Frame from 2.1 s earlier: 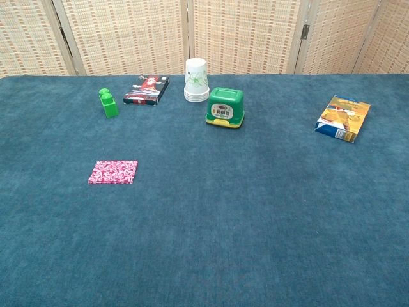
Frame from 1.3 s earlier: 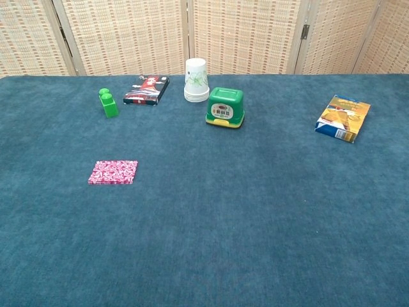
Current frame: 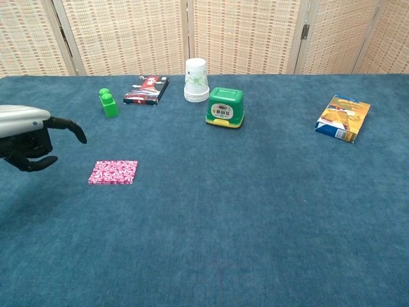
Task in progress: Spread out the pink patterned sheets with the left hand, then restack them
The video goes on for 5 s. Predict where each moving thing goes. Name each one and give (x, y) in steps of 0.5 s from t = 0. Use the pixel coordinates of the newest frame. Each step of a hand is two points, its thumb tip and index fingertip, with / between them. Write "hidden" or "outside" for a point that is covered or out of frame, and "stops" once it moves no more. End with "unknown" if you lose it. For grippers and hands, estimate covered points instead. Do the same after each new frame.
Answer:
pink patterned sheet: (113, 172) (113, 172) (113, 173) (112, 177) (110, 185) (110, 185) (108, 192) (106, 200) (107, 207) stops
pink patterned sheet: (113, 173) (113, 173) (113, 173) (112, 175) (111, 178) (111, 178) (110, 183) (108, 186) stops
left robot hand: (56, 158)/(85, 142) (72, 172)/(100, 156) (77, 178)/(103, 163) (76, 190)/(104, 176) (71, 199)/(101, 186) (83, 181)/(109, 168) (81, 190)/(107, 177) (77, 198)/(106, 185) (76, 205)/(107, 191) (77, 207)/(107, 194) (82, 209)/(112, 196)

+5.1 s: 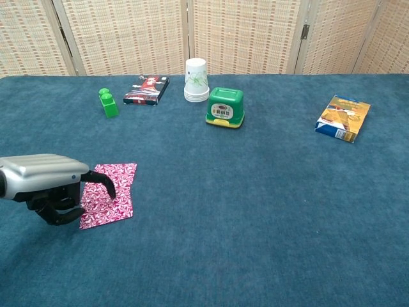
pink patterned sheet: (107, 208) (107, 209) (105, 222) stops
pink patterned sheet: (107, 188) (107, 188) (107, 188) (104, 189) (100, 191) (100, 191) (100, 191) (93, 190) (72, 190) (58, 189) (55, 189)
left robot hand: (84, 210)/(114, 197) (83, 209)/(112, 195) (88, 214)/(119, 200) (82, 202)/(110, 189) (76, 198)/(102, 187) (89, 196)/(114, 184) (104, 199)/(130, 186) (94, 200)/(120, 189) (71, 201)/(96, 192) (56, 199)/(82, 190) (75, 188)/(98, 169)

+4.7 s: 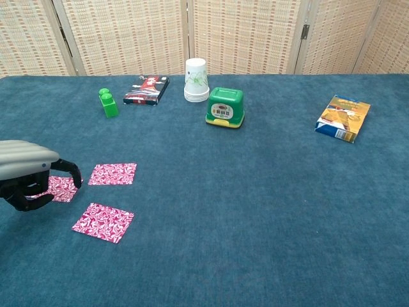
pink patterned sheet: (112, 174) (112, 174) (112, 174) (113, 174) (112, 176) (106, 176) (97, 198) (101, 217) (102, 222) (102, 225) (102, 226)
left robot hand: (53, 196)/(79, 187) (89, 182)/(111, 157) (98, 185)/(116, 161) (104, 186)/(120, 163) (103, 187)/(119, 165) (97, 187)/(113, 166) (84, 211)/(106, 188) (86, 230)/(110, 204) (86, 234)/(112, 207) (85, 237)/(114, 207) (79, 208)/(108, 175)

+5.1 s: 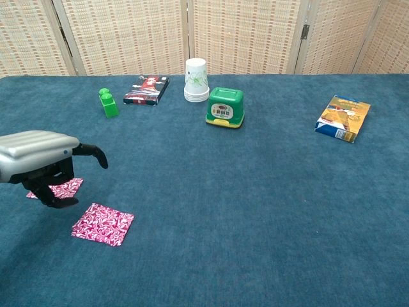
pink patterned sheet: (55, 189) (55, 189) (55, 189) (55, 189) (55, 190) (58, 188) (66, 190) (85, 209) (98, 216) (104, 220) (105, 222)
left robot hand: (78, 201)/(106, 168) (54, 194)/(79, 165) (46, 201)/(70, 171) (48, 202)/(70, 176) (50, 203)/(69, 178) (52, 199)/(71, 175) (59, 201)/(79, 177) (76, 222)/(99, 194) (90, 229)/(111, 200) (96, 234)/(118, 204) (96, 235)/(120, 203)

